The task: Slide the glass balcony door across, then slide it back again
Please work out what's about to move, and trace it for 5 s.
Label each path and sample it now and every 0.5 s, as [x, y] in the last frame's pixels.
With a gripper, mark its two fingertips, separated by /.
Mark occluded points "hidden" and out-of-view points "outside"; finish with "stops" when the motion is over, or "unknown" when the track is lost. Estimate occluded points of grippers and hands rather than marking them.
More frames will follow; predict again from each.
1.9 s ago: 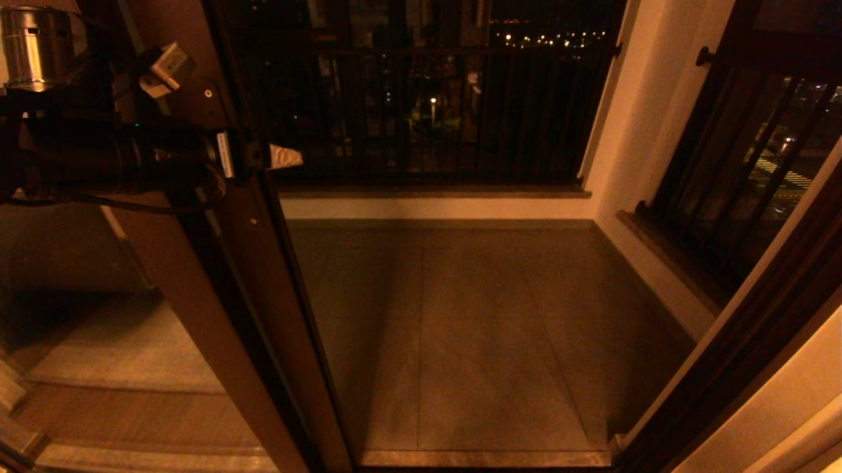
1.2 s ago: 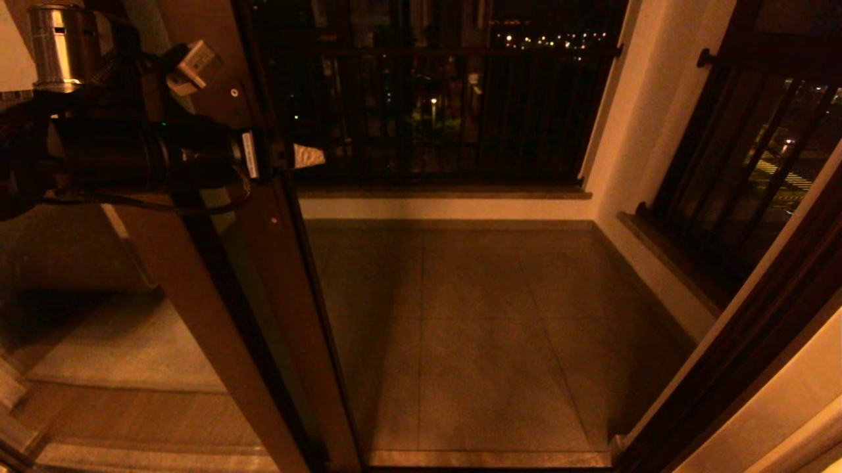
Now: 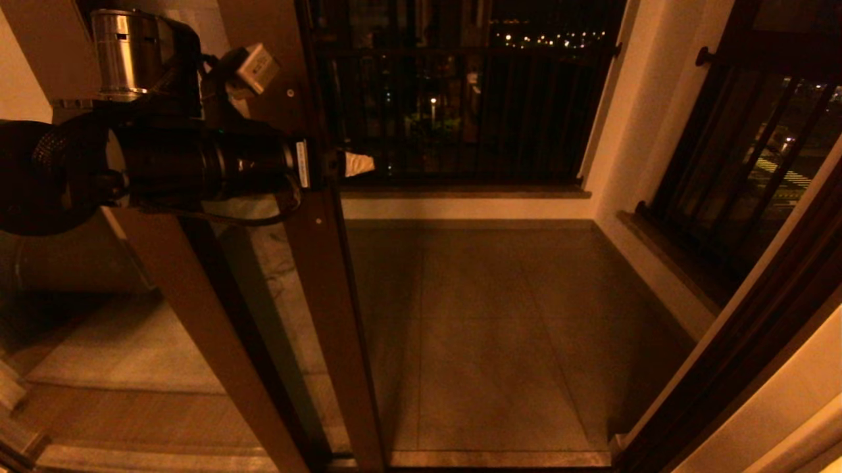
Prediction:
sliding glass door: [241, 227] [245, 227] [250, 226] [256, 226] [266, 225] [277, 225] [287, 224] [297, 224] [307, 223] [312, 223] [315, 223]
left gripper: [372, 166]/[368, 159] [381, 169]/[377, 162] [390, 172]/[386, 166] [402, 177]/[398, 170] [419, 182]/[415, 175] [436, 187]/[432, 181] [454, 187]/[450, 181] [471, 184]/[467, 177] [489, 181]/[485, 174] [498, 180]/[494, 174] [504, 181]/[500, 175]

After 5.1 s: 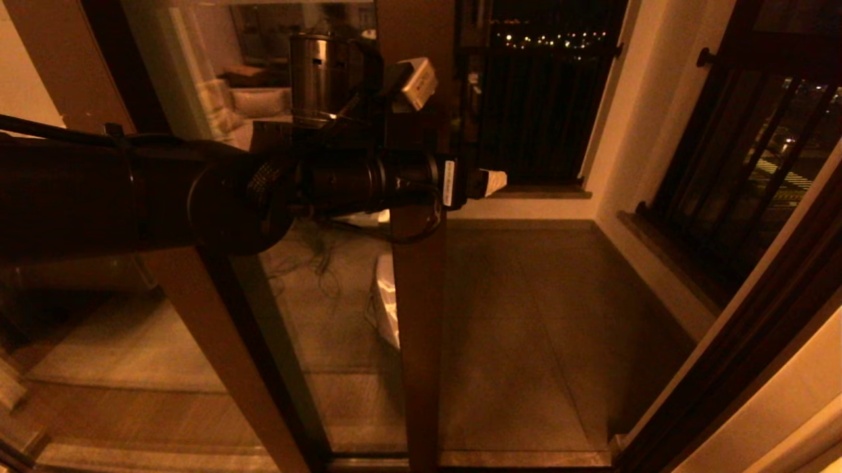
sliding glass door: [316, 223] [327, 222] [338, 221] stops
left gripper: [505, 181]/[501, 175] [526, 183]/[522, 177] [546, 184]/[542, 179] [485, 211]/[481, 204] [399, 212]/[395, 204] outside outside outside outside outside outside

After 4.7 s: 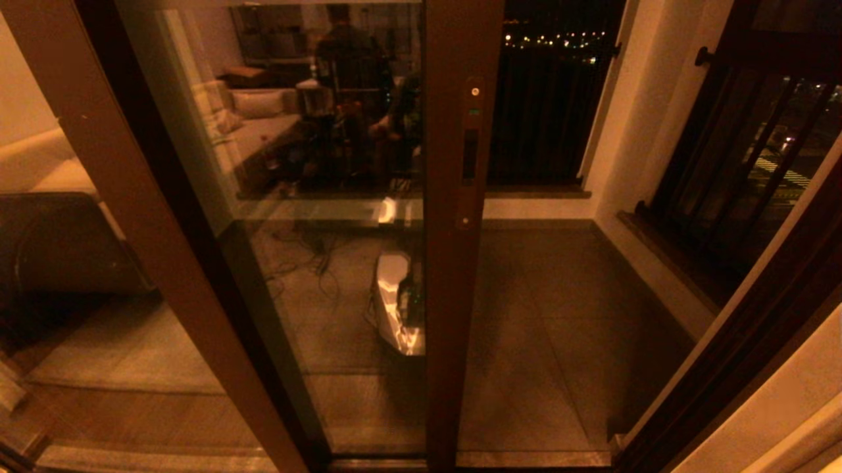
right gripper: outside [580, 156]/[583, 150] [543, 159]/[546, 153] [504, 162]/[506, 155] [473, 165]/[475, 158] [467, 168]/[469, 161] [470, 168]/[472, 161] [475, 167]/[477, 160] [481, 166]/[482, 159] [488, 165]/[489, 158] [475, 170]/[477, 164]

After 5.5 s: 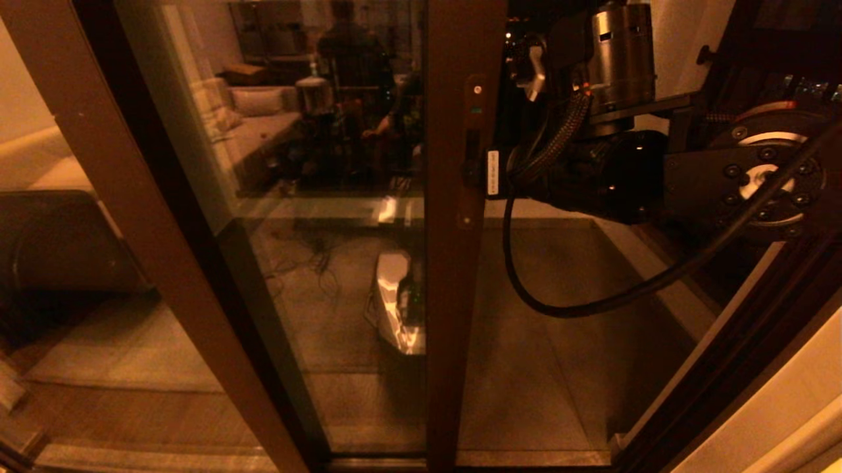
sliding glass door: [338, 221] [338, 221] [338, 221] [340, 221] [341, 221] [344, 221] [348, 221] [355, 221] [365, 221] [371, 221] [372, 221]
right gripper: [464, 175]/[466, 168] [471, 174]/[473, 167] [473, 175]/[474, 168] [474, 175]/[475, 168] [476, 175]/[477, 168] [480, 174]/[482, 167] [489, 171]/[490, 165] [501, 169]/[502, 163] [519, 168]/[520, 162] [530, 167]/[531, 161] [533, 165]/[535, 159]

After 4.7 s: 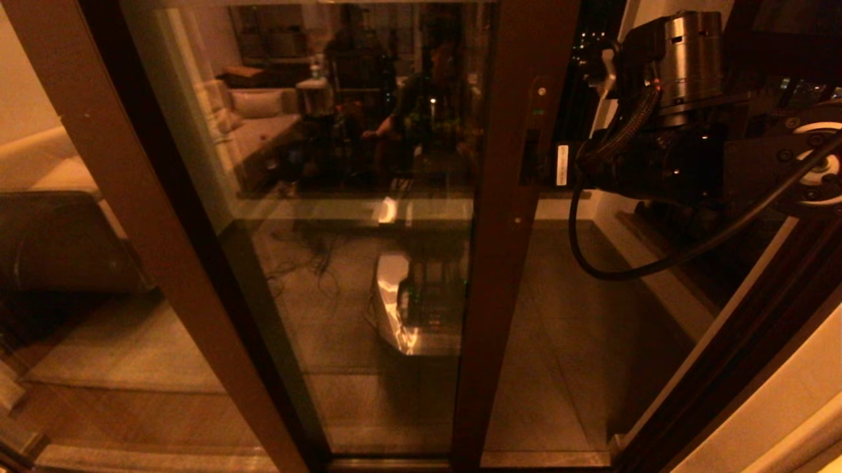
sliding glass door: [372, 221] [372, 221] [372, 221] [372, 221] [371, 221] [372, 221] [373, 221] [377, 221] [382, 221] [387, 221] [392, 221]
right gripper: [533, 167]/[534, 160] [533, 164]/[535, 158] [534, 162]/[535, 155] [532, 162]/[534, 155] [524, 168]/[525, 162] [527, 168]/[529, 162] [531, 168]/[533, 162] [538, 168]/[539, 161] [547, 166]/[548, 160] [556, 165]/[558, 159] [566, 164]/[567, 158]

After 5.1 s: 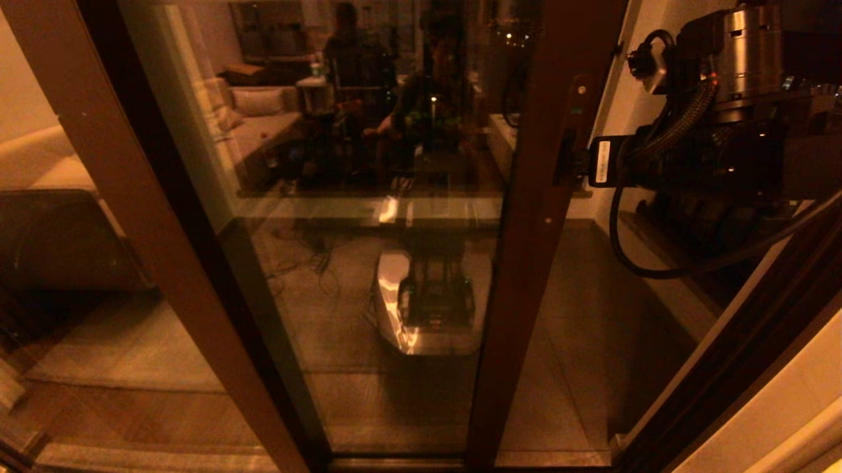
sliding glass door: [393, 221] [404, 221] stops
right gripper: [568, 164]/[570, 158] [586, 162]/[587, 155] [597, 161]/[598, 155] [600, 163]/[601, 157] [595, 164]/[597, 158] [587, 169]/[588, 162] [583, 175]/[584, 168] [583, 175]/[584, 168] [588, 173]/[589, 166] stops

